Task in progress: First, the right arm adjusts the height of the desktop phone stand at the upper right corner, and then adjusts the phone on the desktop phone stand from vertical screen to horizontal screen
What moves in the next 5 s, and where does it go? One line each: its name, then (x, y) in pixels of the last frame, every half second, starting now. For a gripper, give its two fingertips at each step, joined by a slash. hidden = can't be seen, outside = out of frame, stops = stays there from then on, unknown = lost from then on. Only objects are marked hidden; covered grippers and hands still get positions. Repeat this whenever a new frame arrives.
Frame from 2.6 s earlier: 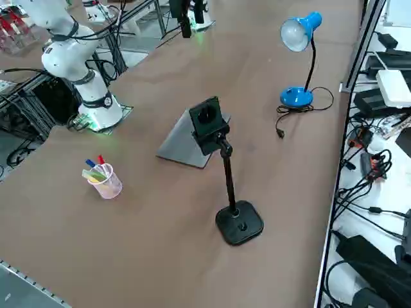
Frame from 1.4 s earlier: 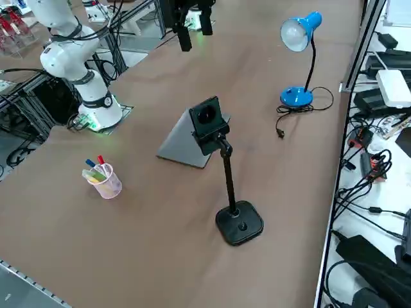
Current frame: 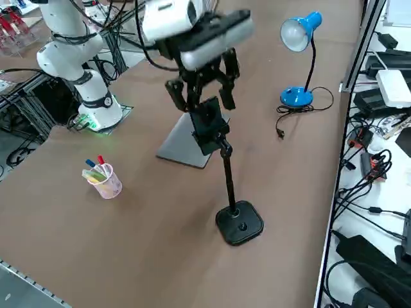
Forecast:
dark green smartphone: (209, 126) (209, 126) (209, 126) (209, 126) (209, 127) (209, 132) (210, 137) (211, 142) (212, 147) (213, 153) (214, 153)
black desktop phone stand: (230, 188) (230, 188) (230, 188) (230, 188) (230, 188) (230, 190) (230, 192) (230, 194) (230, 196) stops
gripper: (206, 127)/(230, 110) (208, 146)/(231, 131) (210, 153)/(231, 141) (214, 150)/(230, 142) (215, 152)/(230, 145) (217, 154)/(227, 149) (219, 158)/(229, 154) (219, 167)/(228, 164) (220, 174)/(229, 171) (219, 176)/(229, 172) (203, 180)/(233, 169)

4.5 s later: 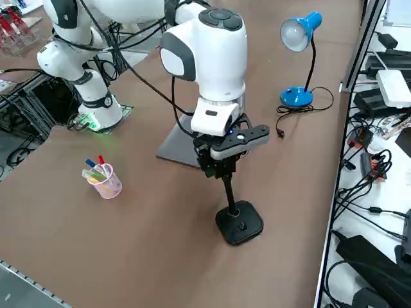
gripper: (219, 176)/(229, 172) (203, 180)/(233, 169) (204, 159)/(234, 142) (228, 139)/(243, 119) (246, 116)/(249, 104) (240, 124)/(238, 112) (240, 135)/(226, 126) (244, 150)/(224, 142) (247, 156)/(225, 149) (240, 164)/(219, 156) (231, 168)/(212, 160)

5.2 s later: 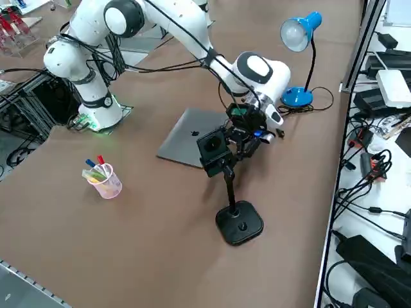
dark green smartphone: (214, 153) (213, 153) (213, 153) (215, 153) (216, 154) (213, 158) (211, 160) stops
gripper: (228, 169)/(212, 162) (225, 171)/(210, 164) (220, 175)/(209, 169) (218, 174)/(212, 171) (224, 170)/(218, 168) (228, 166)/(223, 163) (230, 161)/(225, 158) (230, 160)/(225, 158) (229, 159)/(226, 157) (231, 153)/(228, 151) (231, 152)/(227, 150)

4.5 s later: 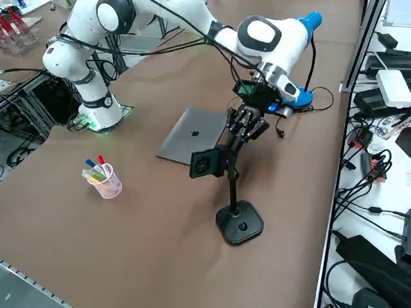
gripper: (231, 153)/(228, 151) (231, 152)/(227, 150) (231, 150)/(227, 148) (228, 149)/(225, 147) (230, 149)/(227, 146) (231, 148)/(228, 145) (231, 148)/(228, 145) (233, 146)/(229, 143) (241, 142)/(227, 130) (245, 122)/(233, 108) (240, 96)/(239, 79)

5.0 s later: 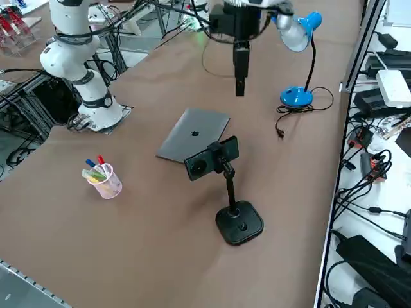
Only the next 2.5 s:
gripper: (240, 96)/(239, 79) (232, 73)/(236, 57) (217, 56)/(223, 40) (196, 44)/(207, 29) (181, 40)/(193, 25) (182, 39)/(194, 24)

